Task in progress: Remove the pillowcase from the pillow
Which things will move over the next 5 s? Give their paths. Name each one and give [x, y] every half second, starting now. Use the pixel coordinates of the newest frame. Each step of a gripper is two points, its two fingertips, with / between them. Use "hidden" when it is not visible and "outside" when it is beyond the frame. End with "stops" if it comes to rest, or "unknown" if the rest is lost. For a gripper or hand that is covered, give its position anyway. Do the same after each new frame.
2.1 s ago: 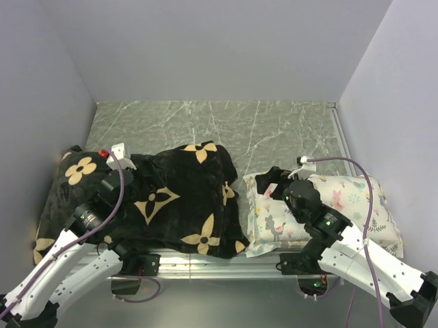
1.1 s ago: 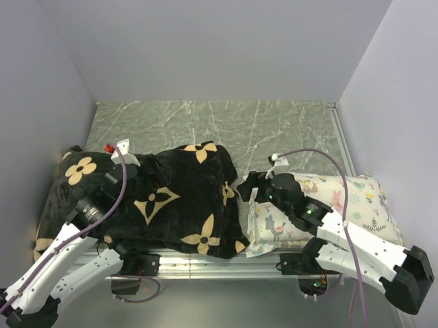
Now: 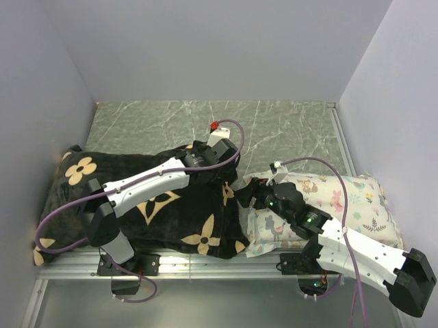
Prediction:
left gripper: [234, 171]/[227, 183] [231, 175]/[227, 181] [198, 177]/[195, 182] [184, 183]/[181, 187] [178, 184]/[175, 188] [165, 177]/[163, 181] [158, 173]/[155, 177] [161, 173]/[158, 178] [163, 172]/[160, 176] [164, 168]/[161, 172] [170, 161]/[166, 165]
right gripper: [237, 199]/[253, 207] [237, 199]/[253, 207] [233, 196]/[250, 203] [219, 191]/[232, 198] [206, 189]/[214, 196] [224, 183]/[228, 188] [238, 184]/[242, 189] [226, 178]/[235, 186] [207, 191]/[216, 197] [228, 197]/[231, 203] [228, 197]/[231, 202]

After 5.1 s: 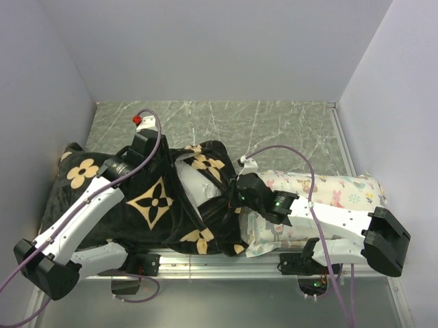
left gripper: [171, 159]/[168, 163] [185, 150]/[172, 157] [204, 174]/[192, 180] [206, 184]/[196, 191] [204, 186]/[196, 194] [210, 192]/[200, 199] [215, 201]/[205, 206] [221, 199]/[212, 205] [215, 192]/[208, 197] [207, 184]/[202, 189] [203, 175]/[198, 180]
right gripper: [228, 197]/[231, 202] [228, 196]/[231, 202] [228, 196]/[231, 202] [228, 196]/[231, 202] [234, 194]/[237, 200] [237, 194]/[240, 199] [236, 194]/[240, 200] [236, 194]/[240, 200] [230, 192]/[234, 200] [222, 190]/[228, 200] [220, 191]/[226, 201]

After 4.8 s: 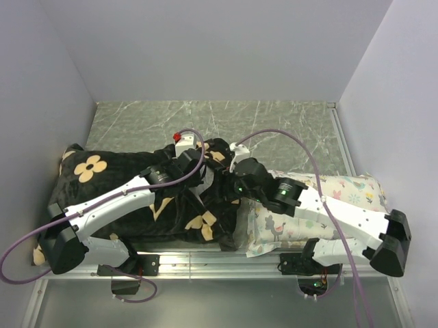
black flower-patterned pillowcase: [140, 196] [141, 193] [142, 189] [140, 190] [138, 191] [136, 192] [135, 194] [133, 195] [132, 196] stops
left gripper: [203, 180]/[198, 184] [202, 168]/[197, 173] [199, 157]/[194, 163] [194, 161]/[190, 166] [190, 165]/[186, 169] [188, 171]/[183, 175] [190, 178]/[185, 183] [192, 185]/[187, 190] [194, 191]/[189, 196] [190, 196]/[186, 200] [199, 199]/[194, 204]
right gripper: [215, 189]/[222, 200] [227, 193]/[232, 201] [237, 196]/[240, 202] [229, 198]/[232, 204] [221, 201]/[224, 206] [216, 200]/[219, 204] [220, 183]/[224, 188] [225, 167]/[228, 172] [228, 155]/[232, 159] [224, 147]/[228, 151] [212, 139]/[217, 144]

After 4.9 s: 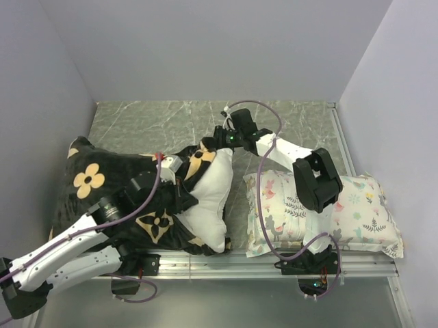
black flower-patterned pillowcase: [130, 197] [130, 199] [130, 200] [131, 198] [131, 197] [133, 197] [140, 192] [152, 184] [155, 181] stops
white pillow: [145, 198] [147, 199] [148, 200] [148, 199] [149, 199] [152, 197] [160, 190] [171, 181] [172, 179] stops
left gripper: [198, 200]/[194, 204] [205, 195]/[198, 201] [213, 185]/[203, 195] [220, 166]/[206, 178] [218, 150]/[206, 153] [201, 151]/[195, 153] [179, 137]/[171, 141] [187, 125]/[169, 130] [195, 154]/[181, 163] [199, 178]/[190, 188] [198, 180]/[191, 188]
right gripper: [211, 140]/[214, 145] [219, 131]/[231, 137] [227, 147]/[244, 153] [229, 173]/[246, 179] [223, 169]/[237, 176] [221, 168]/[227, 172] [229, 158]/[234, 163] [239, 152]/[243, 156] [240, 148]/[244, 152] [236, 145]/[247, 150] [239, 175]/[253, 184]

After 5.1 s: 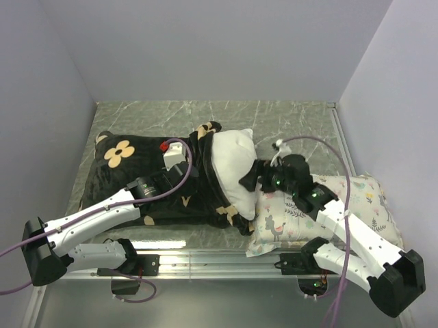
black flower-patterned pillowcase: [156, 180] [159, 176] [152, 167] [155, 165] [158, 164] [158, 165] [158, 165] [150, 162] [141, 159] [132, 156] [131, 144]
white pillow: [172, 178] [171, 171] [180, 156] [186, 155] [185, 155] [185, 155] [185, 155] [180, 156] [174, 156] [167, 157] [166, 142]
left gripper: [198, 180]/[191, 188] [183, 166]/[177, 172] [142, 148]/[138, 153] [158, 153]/[152, 161] [197, 184]/[189, 197] [193, 197]/[184, 210] [192, 199]/[185, 208] [174, 178]/[168, 185] [155, 156]/[149, 161] [135, 133]/[130, 137] [154, 115]/[149, 119]
right gripper: [240, 182]/[254, 191] [234, 167]/[241, 173] [244, 145]/[249, 149] [250, 144]/[255, 149] [250, 146]/[255, 151] [250, 147]/[255, 152] [251, 147]/[256, 152] [246, 150]/[252, 156] [239, 155]/[247, 161] [232, 160]/[241, 166] [228, 134]/[243, 142]

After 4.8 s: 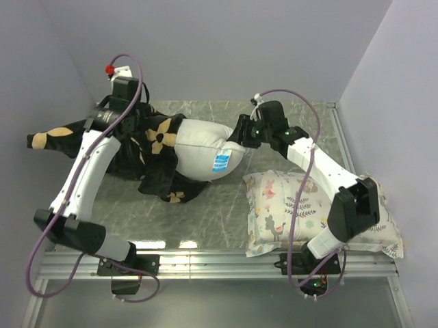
black flower-patterned pillowcase: [129, 148] [134, 136] [138, 128] [140, 126] [142, 128] [141, 133] [151, 133] [157, 129] stops
white pillow: [166, 146] [166, 133] [169, 129] [170, 128] [170, 129] [171, 133] [178, 133] [182, 133] [183, 133] [183, 133] [189, 133]
left gripper: [148, 120]/[142, 124] [168, 106]/[162, 109] [173, 103]/[168, 107] [179, 105]/[173, 108] [184, 108]/[179, 112] [186, 108]/[180, 112] [168, 106]/[154, 112] [140, 122]/[128, 129] [131, 131]/[123, 137] [134, 137]/[127, 141] [107, 133]/[103, 138]
right gripper: [228, 139]/[242, 146] [229, 123]/[244, 135] [251, 105]/[275, 124] [224, 141]/[236, 155] [222, 141]/[230, 151] [222, 141]/[227, 146] [226, 138]/[231, 141] [231, 139]/[236, 141] [232, 141]/[237, 143] [233, 140]/[237, 142] [244, 131]/[249, 133]

